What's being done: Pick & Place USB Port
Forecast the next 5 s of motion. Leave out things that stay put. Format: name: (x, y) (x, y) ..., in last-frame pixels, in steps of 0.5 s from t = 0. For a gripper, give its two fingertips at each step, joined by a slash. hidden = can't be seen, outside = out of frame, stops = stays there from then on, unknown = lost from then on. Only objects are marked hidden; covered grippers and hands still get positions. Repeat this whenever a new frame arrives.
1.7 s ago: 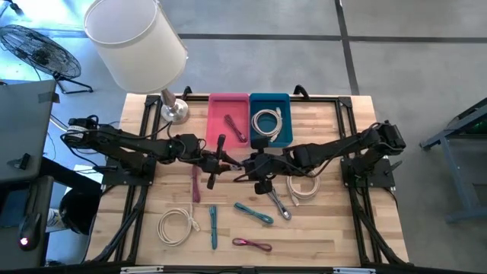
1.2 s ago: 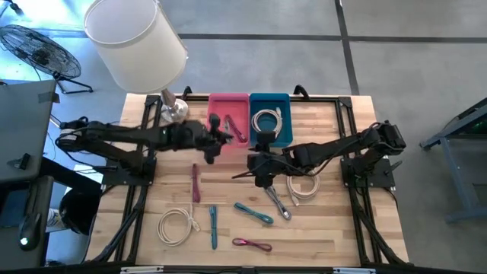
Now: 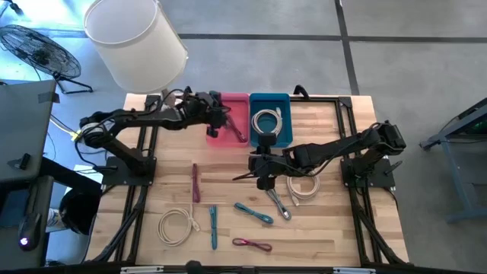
grey USB cable: (218, 123) (218, 124) (219, 126) (219, 126) (219, 126) (219, 126) (223, 125) (229, 126) stops
robot's left gripper: (230, 107)/(229, 116) (238, 100)/(238, 110) (222, 96)/(220, 106) (200, 116)/(198, 125) (197, 113)/(196, 122) (193, 116)/(194, 125) (210, 113)/(211, 122) (216, 107)/(216, 117) (208, 106)/(208, 116) (206, 106)/(206, 115) (189, 133)/(188, 142)
robot's right gripper: (251, 162)/(251, 154) (252, 161)/(253, 153) (262, 157)/(263, 150) (262, 158)/(263, 151) (261, 160)/(262, 153) stops

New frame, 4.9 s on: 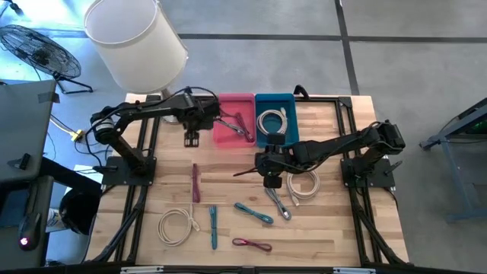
maroon USB cable: (196, 183) (196, 183) (196, 183) hidden (196, 183) hidden hidden hidden hidden (228, 156) (237, 123)
robot's left gripper: (192, 127)/(192, 136) (189, 157)/(190, 166) (190, 175)/(195, 184) (182, 174)/(189, 181) (190, 180)/(197, 187) (191, 180)/(199, 186) (191, 180)/(199, 186) (195, 182)/(200, 187) (204, 182)/(204, 182) (222, 157)/(222, 157) (235, 119)/(235, 119)
robot's right gripper: (262, 163)/(263, 155) (263, 163)/(264, 156) (275, 158)/(275, 151) (277, 164)/(276, 156) (278, 168)/(276, 161) (279, 173)/(277, 166) (279, 174)/(277, 167) (280, 175)/(278, 168) (281, 174)/(279, 167) (292, 160)/(292, 153) (299, 162)/(300, 154)

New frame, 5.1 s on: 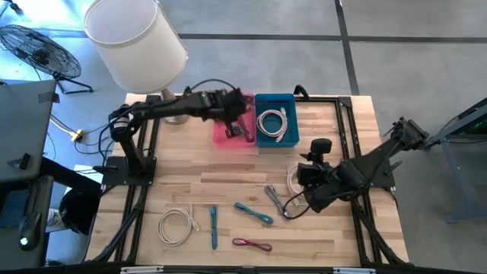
maroon USB cable: (240, 114) (240, 124) (240, 132) stops
coiled white cable: (303, 184) (303, 184) (303, 184) (303, 184) (303, 184) (303, 184) (303, 184) (303, 184) (303, 183) (302, 172) (293, 153)
robot's left gripper: (234, 115)/(234, 115) (237, 117)/(238, 118) (234, 110)/(235, 116) (237, 127)/(235, 134) (230, 150)/(227, 158) (223, 166)/(221, 175) (220, 171)/(221, 180) (227, 181)/(227, 190) (231, 186)/(230, 195) (229, 177)/(229, 185) (229, 168)/(228, 176)
robot's right gripper: (300, 162)/(301, 154) (304, 155)/(306, 148) (300, 155)/(303, 148) (308, 162)/(310, 155) (312, 191)/(311, 182) (310, 205)/(309, 192) (309, 201)/(307, 188) (310, 203)/(307, 190) (308, 201)/(305, 189) (301, 185)/(301, 184) (292, 171)/(292, 169)

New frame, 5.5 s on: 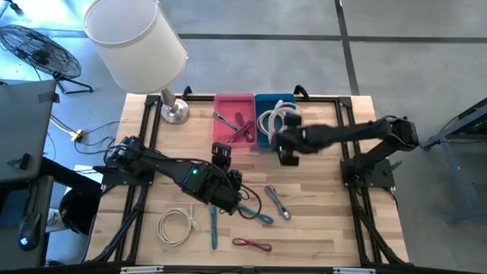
robot's left gripper: (229, 158)/(228, 165) (226, 157)/(224, 163) (226, 158)/(224, 165) (222, 168)/(220, 176) (205, 196)/(205, 198) (181, 166)/(181, 166) (177, 157)/(177, 157) (179, 162)/(179, 162) (179, 167)/(179, 167) stops
robot's right gripper: (283, 137)/(283, 136) (279, 137)/(281, 129) (287, 171)/(286, 160) (285, 206)/(283, 193) (281, 217)/(280, 204) (278, 215)/(279, 202) (277, 205)/(282, 194) (275, 206)/(278, 199) (274, 215)/(276, 208) (275, 217)/(277, 206) (277, 208)/(281, 196)

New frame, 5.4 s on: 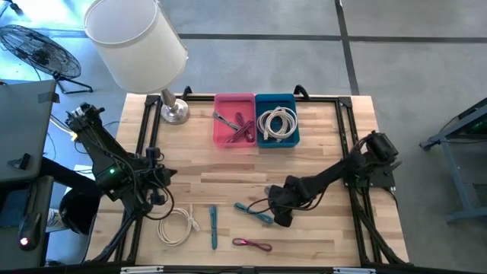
grey USB cable: (278, 202) (277, 201) (277, 196) (272, 188) (263, 183) (257, 188) (254, 186) (255, 184) (253, 176) (247, 153) (238, 127)
robot's left gripper: (177, 171)/(177, 171) (180, 168)/(180, 168) (183, 163)/(183, 166) (194, 158)/(198, 168) (225, 172)/(226, 184) (238, 177)/(236, 188) (250, 182)/(247, 194) (253, 185)/(249, 197) (254, 180)/(253, 182) (252, 154)/(253, 155) (242, 122)/(242, 124)
robot's right gripper: (279, 209)/(282, 198) (280, 198)/(281, 197) (278, 194)/(278, 193) (274, 186)/(274, 185) (264, 182)/(264, 182) (257, 187)/(257, 186) (254, 183)/(254, 183) (254, 182)/(253, 181) (254, 179)/(254, 178) (264, 178)/(264, 176) (268, 180)/(269, 174)

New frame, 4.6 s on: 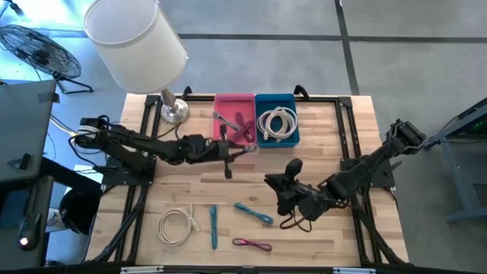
grey USB cable: (246, 148) (237, 122) (241, 127) (245, 127) stops
teal USB cable: (253, 213) (253, 213) (253, 213) (253, 213) (253, 213) (253, 213) (253, 213) (253, 213) (253, 212) (254, 209) (256, 200)
robot's left gripper: (251, 147)/(251, 148) (239, 121)/(240, 122) (234, 119)/(238, 125) (236, 100)/(240, 107) (234, 152)/(232, 160) (233, 171)/(230, 179) (232, 174)/(229, 182) (230, 175)/(227, 183) (229, 175)/(226, 183) (227, 169)/(225, 176) (246, 182)/(244, 189)
robot's right gripper: (265, 180)/(265, 177) (269, 179)/(270, 174) (269, 180)/(270, 174) (271, 180)/(272, 174) (273, 181)/(274, 175) (271, 208)/(270, 202) (263, 219)/(262, 210) (262, 221)/(262, 211) (263, 220)/(264, 211) (265, 209)/(265, 209) (269, 203)/(269, 202)

